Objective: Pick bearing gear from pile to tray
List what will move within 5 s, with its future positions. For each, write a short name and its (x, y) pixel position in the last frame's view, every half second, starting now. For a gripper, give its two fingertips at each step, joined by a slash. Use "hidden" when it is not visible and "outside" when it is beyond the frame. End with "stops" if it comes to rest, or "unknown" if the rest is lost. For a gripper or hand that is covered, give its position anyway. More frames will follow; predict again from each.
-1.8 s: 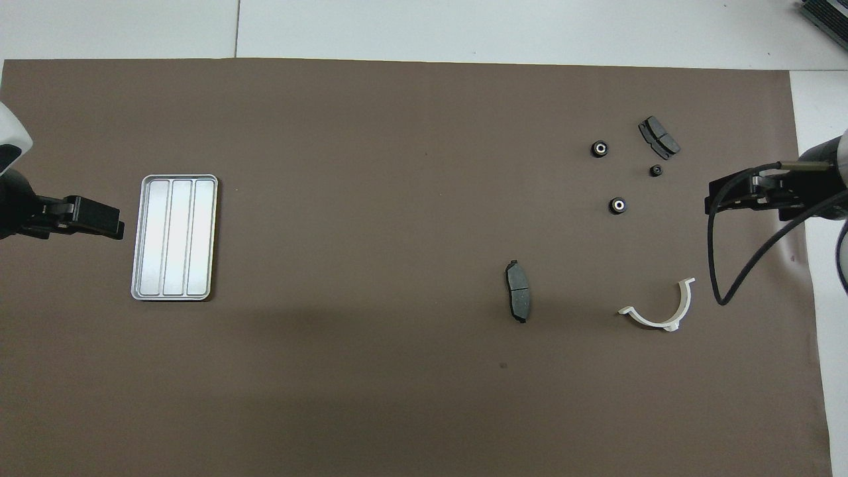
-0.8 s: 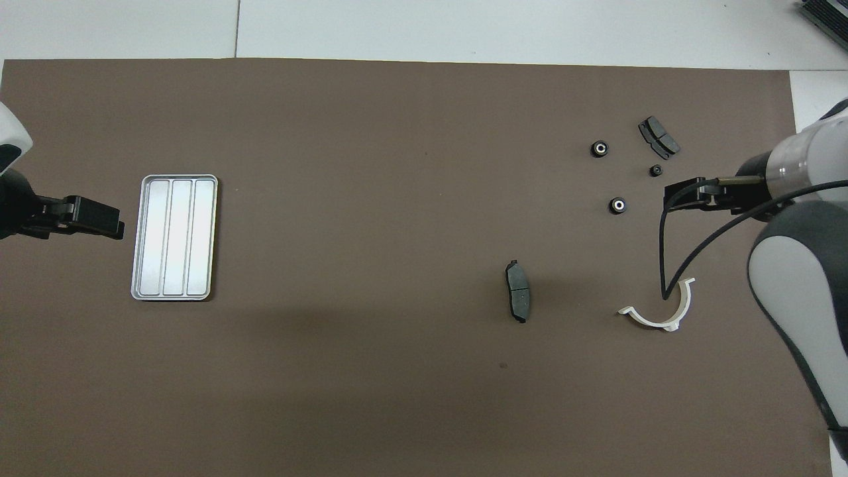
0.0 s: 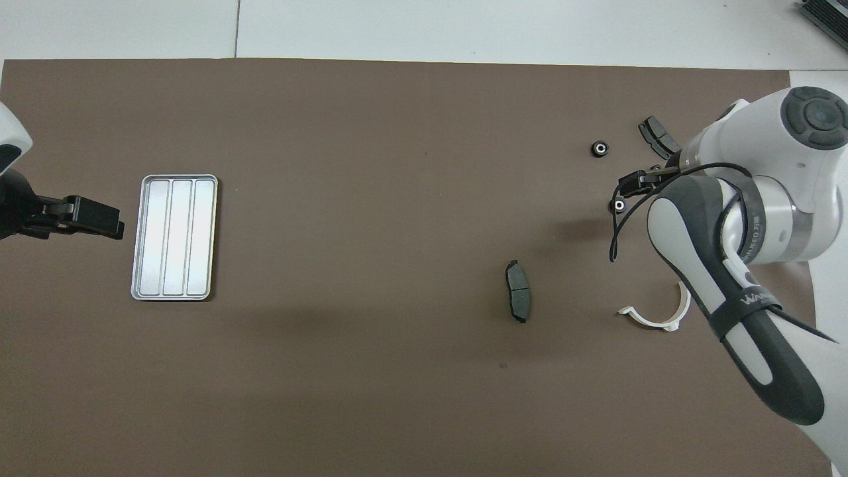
black bearing gear with silver centre: (617, 205) (617, 205) hidden hidden hidden hidden hidden hidden hidden hidden (342, 209)
robot's left gripper: (115, 230)/(44, 230) (115, 230)/(44, 230) (115, 230)/(44, 230) (115, 230)/(44, 230) (115, 230)/(44, 230) (115, 230)/(44, 230) (115, 230)/(44, 230) (115, 230)/(44, 230) (115, 230)/(44, 230) (107, 219)/(36, 221) (133, 195)/(66, 196)
robot's right gripper: (678, 188)/(627, 192) (665, 193)/(617, 196) (648, 199)/(603, 200) (637, 200)/(602, 202) (629, 204)/(607, 204) (627, 202)/(610, 203) (603, 187)/(586, 189) (493, 181)/(475, 186) (389, 197)/(370, 203) (352, 206)/(330, 212) (357, 203)/(313, 213)

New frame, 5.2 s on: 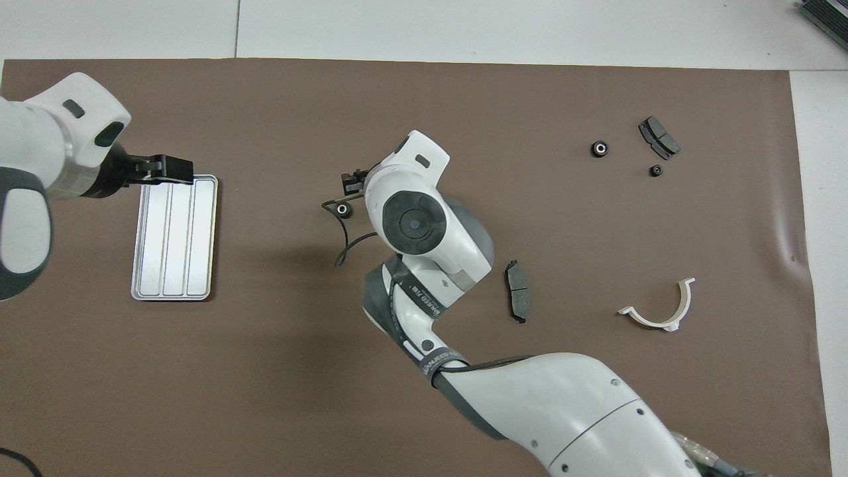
black bearing gear with silver centre: (342, 209) (342, 209) hidden hidden hidden hidden (136, 193) (141, 224) (174, 244) (183, 252) (183, 252)
robot's left gripper: (188, 175)/(128, 178) (315, 178)/(265, 186) (357, 194)/(315, 205) (354, 202)/(327, 210) (348, 203)/(332, 208) (294, 185)/(275, 190) (108, 189)/(88, 191) (133, 218)/(115, 220) (181, 241)/(164, 244) (181, 225)/(132, 232) (145, 192)/(87, 193)
robot's right gripper: (407, 165)/(364, 172) (548, 109)/(508, 112) (630, 103)/(591, 102) (615, 132)/(582, 130) (617, 149)/(587, 147) (613, 150)/(592, 149) (611, 149)/(595, 149) (580, 141)/(563, 141) (439, 144)/(422, 148) (348, 173)/(329, 176) (328, 198)/(296, 204)

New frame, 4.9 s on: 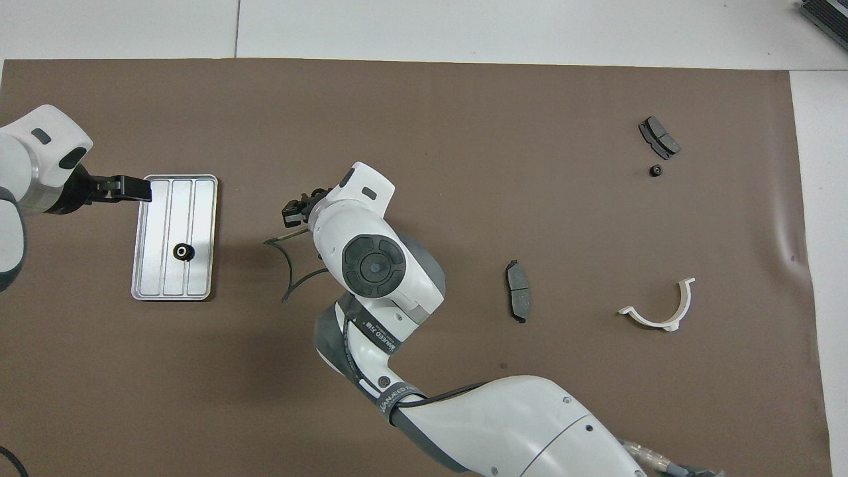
black bearing gear with silver centre: hidden (334, 201) (334, 201) hidden hidden hidden hidden (238, 169) (153, 224) (158, 259) (159, 261)
robot's left gripper: (144, 194)/(87, 196) (200, 177)/(144, 177) (305, 181)/(256, 187) (349, 193)/(305, 203) (344, 190)/(315, 199) (345, 196)/(317, 204) (335, 189)/(319, 193) (229, 168)/(210, 172) (150, 225)/(131, 227) (160, 256)/(142, 259) (162, 243)/(117, 247)
robot's right gripper: (329, 193)/(307, 198) (342, 197)/(301, 204) (476, 141)/(439, 143) (623, 134)/(585, 134) (687, 153)/(657, 151) (679, 158)/(651, 157) (671, 169)/(648, 167) (666, 171)/(648, 169) (663, 171)/(651, 170) (661, 171)/(650, 169) (596, 146)/(584, 146)

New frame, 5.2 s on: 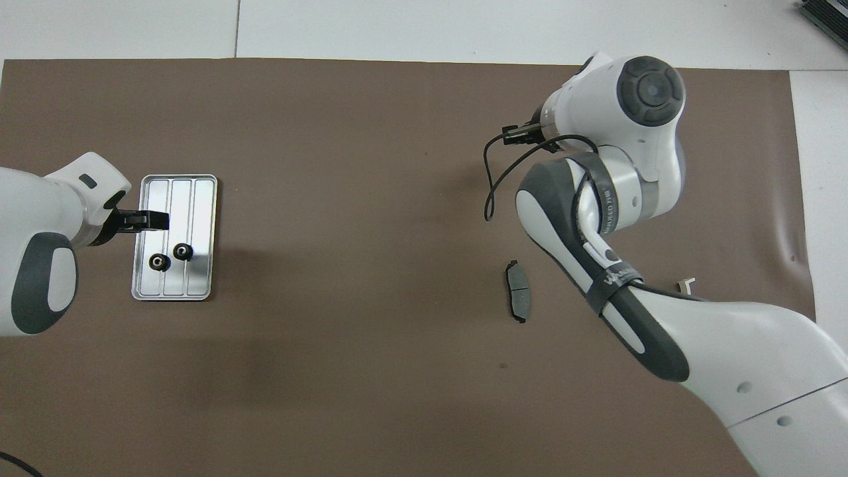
robot's left gripper: (157, 223)/(102, 225) (142, 201)/(80, 197) (163, 197)/(101, 190) (190, 182)/(132, 179) (286, 182)/(235, 188) (319, 210)/(282, 218) (320, 218)/(290, 225) (308, 226)/(278, 230) (310, 214)/(282, 222) (316, 213)/(291, 222) (315, 220)/(294, 229)
robot's right gripper: (530, 136)/(518, 138) (399, 155)/(387, 158) (343, 194)/(327, 198) (344, 195)/(305, 204) (444, 115)/(402, 116) (560, 104)/(519, 98) (641, 145)/(593, 141) (763, 168)/(705, 169) (798, 226)/(726, 225) (761, 218)/(693, 216) (754, 220)/(686, 219)

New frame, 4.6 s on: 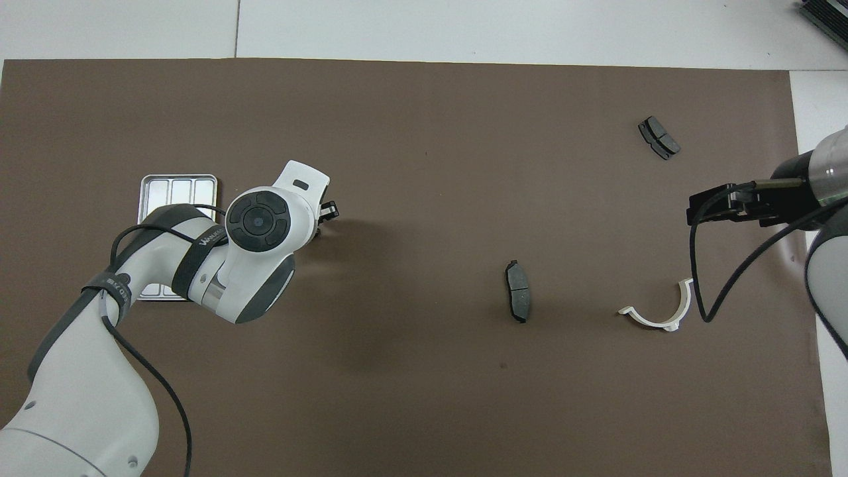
small black bearing gear: (313, 232) hidden hidden hidden hidden (161, 210) (166, 217) hidden hidden (170, 219) (170, 219)
robot's left gripper: (317, 216)/(292, 225) (316, 220)/(295, 229) (318, 222)/(298, 231) (312, 225)/(301, 230) (215, 200)/(202, 202) (152, 203)/(139, 204) (178, 210)/(150, 212) (190, 211)/(137, 207) (210, 233)/(152, 226) (152, 215)/(79, 212) (122, 209)/(44, 205)

